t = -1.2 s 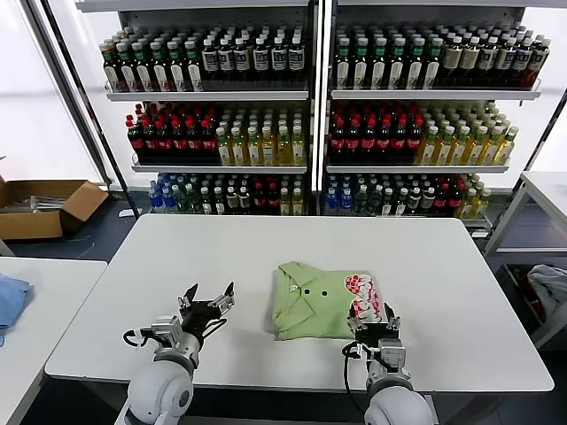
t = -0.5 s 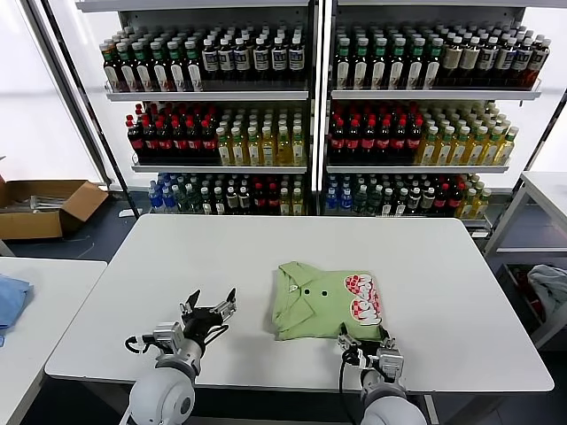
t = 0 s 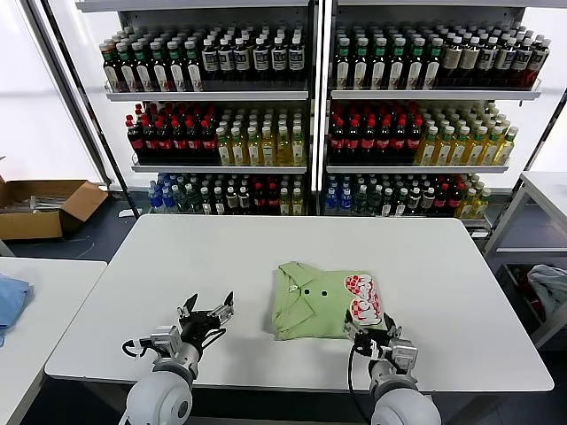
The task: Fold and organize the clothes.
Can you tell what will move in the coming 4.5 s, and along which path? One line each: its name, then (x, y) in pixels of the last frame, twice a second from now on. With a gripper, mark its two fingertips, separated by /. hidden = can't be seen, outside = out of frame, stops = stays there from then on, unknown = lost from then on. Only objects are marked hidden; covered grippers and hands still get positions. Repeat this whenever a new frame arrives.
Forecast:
robot's left gripper: (199, 295)/(232, 293) (196, 299)/(229, 296) (192, 304)/(226, 301) (192, 304)/(226, 302) (192, 306)/(225, 304) (183, 301)/(218, 298) (177, 290)/(213, 286) (170, 280)/(206, 276) (166, 278)/(202, 273) (163, 276)/(200, 272)
robot's right gripper: (383, 314)/(347, 310) (367, 264)/(332, 262) (341, 266)/(309, 264) (332, 276)/(301, 274) (330, 282)/(300, 279) (330, 269)/(299, 265) (393, 275)/(358, 271) (453, 293)/(413, 288) (464, 295)/(422, 290) (465, 296)/(423, 291)

